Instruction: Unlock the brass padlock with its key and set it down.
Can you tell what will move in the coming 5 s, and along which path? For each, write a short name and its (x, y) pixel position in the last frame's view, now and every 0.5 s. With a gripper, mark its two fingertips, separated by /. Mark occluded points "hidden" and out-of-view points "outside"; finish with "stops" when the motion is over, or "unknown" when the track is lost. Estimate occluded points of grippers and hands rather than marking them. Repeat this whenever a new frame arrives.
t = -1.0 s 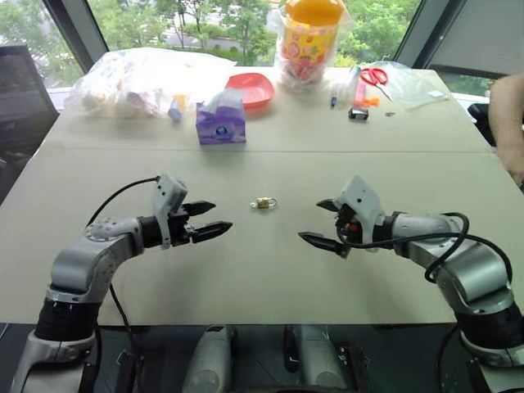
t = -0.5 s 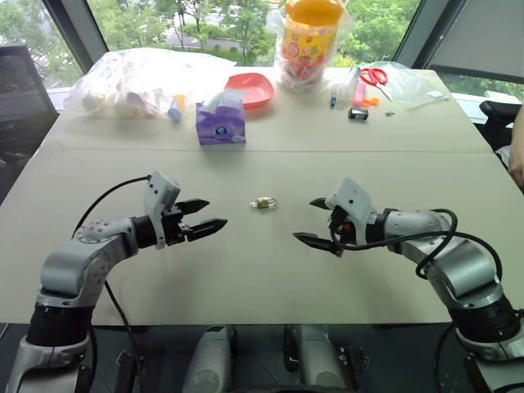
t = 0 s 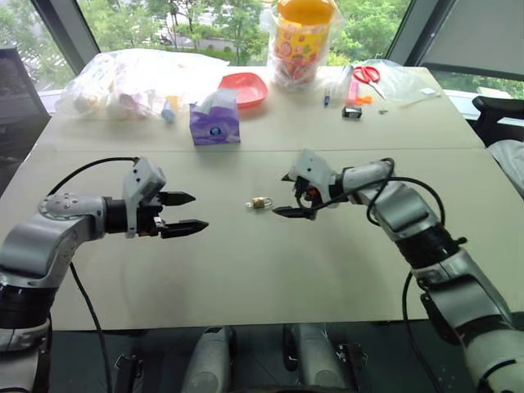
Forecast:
brass padlock: (261, 203) (263, 190) (265, 178) (265, 165) (267, 166) (269, 167) (273, 177) (269, 175) (268, 174) (268, 174) (262, 171)
small silver key: (250, 205) (251, 192) (252, 178) (252, 165) (254, 165) (256, 165) (260, 176) (255, 174) (254, 172) (255, 172) (249, 169)
left gripper: (196, 198)/(209, 223) (210, 185)/(223, 206) (224, 171)/(237, 188) (239, 160)/(251, 173) (247, 162)/(253, 170) (255, 165)/(256, 167) (259, 173)/(261, 177) (247, 170)/(250, 175) (258, 165)/(264, 175) (262, 170)/(265, 176) (257, 168)/(259, 172)
right gripper: (281, 179)/(272, 210) (274, 173)/(267, 197) (267, 167)/(263, 184) (260, 159)/(260, 170) (262, 160)/(261, 171) (264, 160)/(262, 171) (268, 171)/(267, 183) (264, 170)/(263, 182) (262, 168)/(260, 181) (263, 164)/(261, 184) (288, 137)/(271, 175)

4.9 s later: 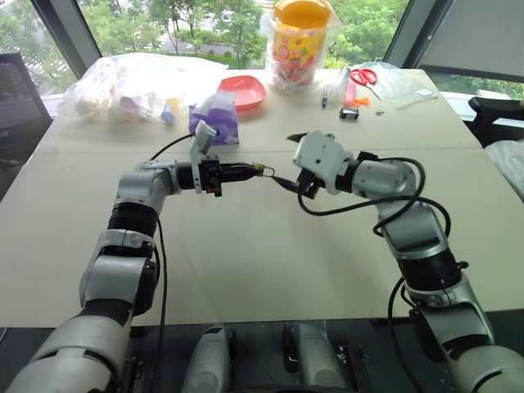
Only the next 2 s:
brass padlock: (262, 170) (263, 173) (264, 175) (282, 186) (286, 209)
small silver key: (249, 169) (250, 171) (251, 171) (270, 182) (275, 206)
left gripper: (256, 168)/(259, 172) (258, 170)/(260, 175) (258, 170)/(260, 175) (277, 182)/(279, 186) (284, 199)/(285, 202)
right gripper: (287, 138)/(271, 176) (293, 137)/(272, 173) (292, 141)/(271, 177) (316, 177)/(300, 215) (318, 192)/(303, 232)

